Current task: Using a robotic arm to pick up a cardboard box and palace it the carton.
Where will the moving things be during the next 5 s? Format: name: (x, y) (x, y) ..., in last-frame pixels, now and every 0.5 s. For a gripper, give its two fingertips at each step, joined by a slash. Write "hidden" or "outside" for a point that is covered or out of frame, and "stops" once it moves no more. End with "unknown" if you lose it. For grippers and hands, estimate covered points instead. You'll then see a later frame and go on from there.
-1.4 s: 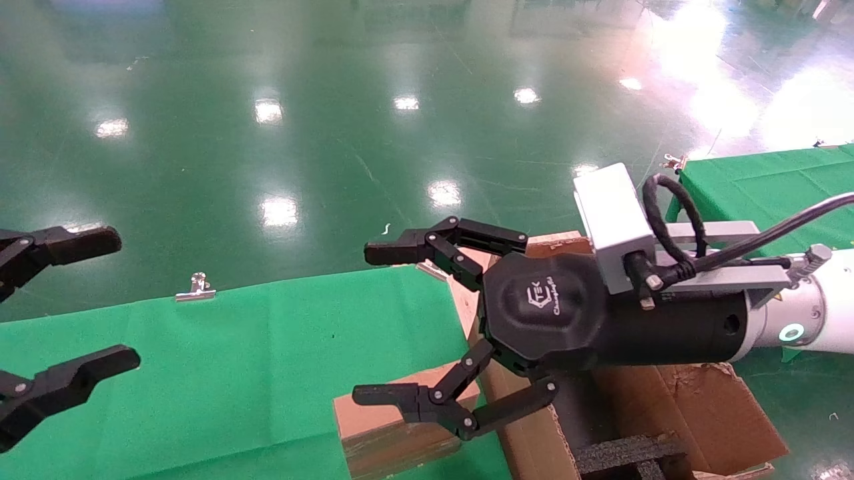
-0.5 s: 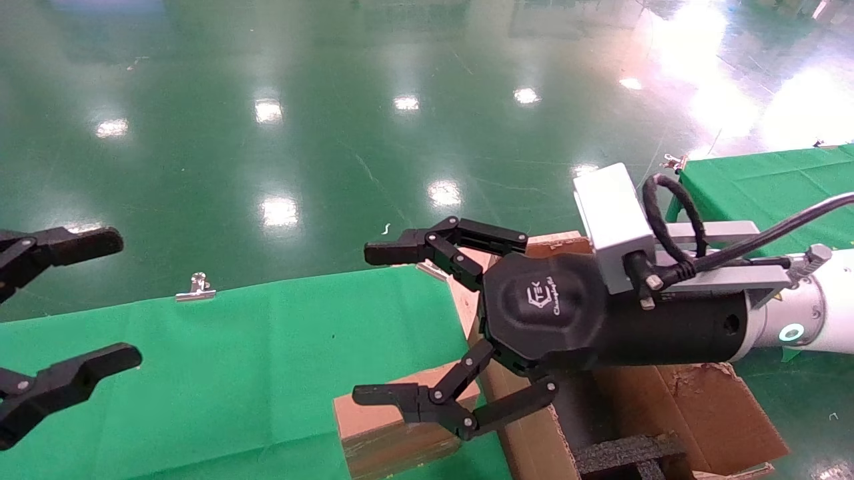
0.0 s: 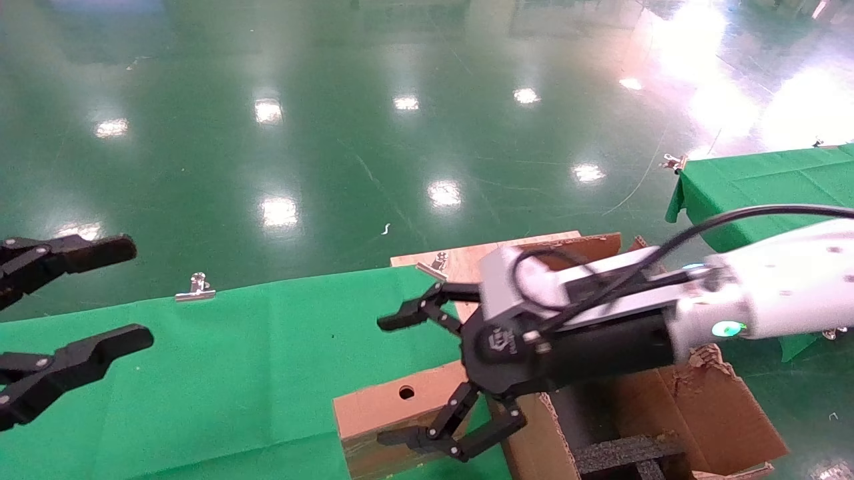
small brown cardboard box: (406, 421) (406, 421) (406, 421) (406, 421) (403, 414) (401, 407) (405, 379) (432, 268) (538, 229) (656, 293) (675, 307)
robot's left gripper: (20, 362)/(5, 266) (36, 332)/(27, 283) (38, 312)/(36, 299) (38, 309)/(36, 301) (37, 325)/(30, 288) (25, 355)/(10, 269) (10, 375)/outside stops
robot's right gripper: (388, 430)/(387, 341) (410, 443)/(400, 371) (429, 436)/(409, 374) (440, 432)/(416, 373) (436, 429)/(416, 380) (427, 420)/(417, 394) (418, 356)/(414, 340) (454, 250)/(451, 233) (564, 219)/(564, 204) (685, 274)/(687, 260) (707, 298)/(710, 285)

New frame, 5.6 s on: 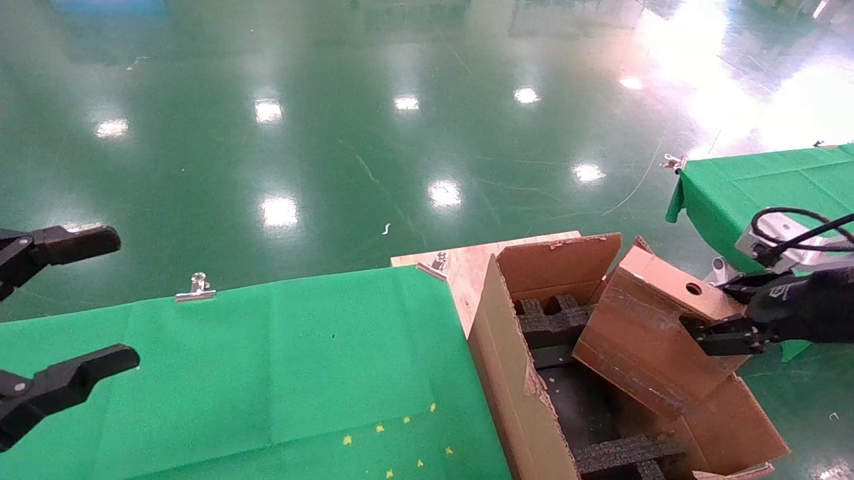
small brown cardboard box: (664, 332) (670, 351) (682, 339) (670, 344) (659, 353) (650, 363) (645, 371) (639, 376) (638, 386) stops
robot's right gripper: (691, 314)/(697, 305) (692, 328)/(701, 323) (697, 324)/(707, 321) (686, 329)/(696, 326) (669, 341)/(679, 339) (654, 354)/(664, 352) (652, 366)/(660, 364) (643, 372)/(652, 370) (637, 391)/(645, 389) (635, 395)/(644, 393) (631, 386)/(651, 382)

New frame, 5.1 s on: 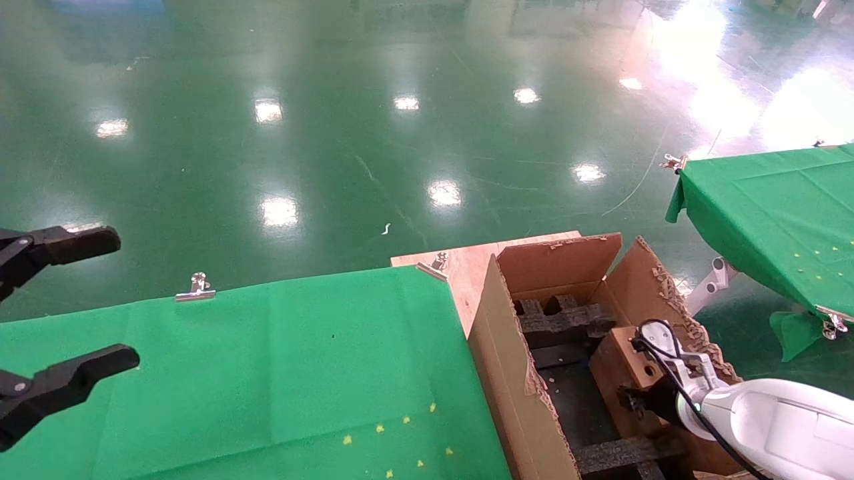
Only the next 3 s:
small brown cardboard box: (638, 387) (630, 390) (622, 393) stops
robot's right gripper: (630, 384)/(653, 378) (606, 330)/(645, 321) (535, 231)/(578, 218) (509, 203)/(553, 191) (507, 236)/(549, 222) (469, 290)/(507, 269) (411, 334)/(441, 296)

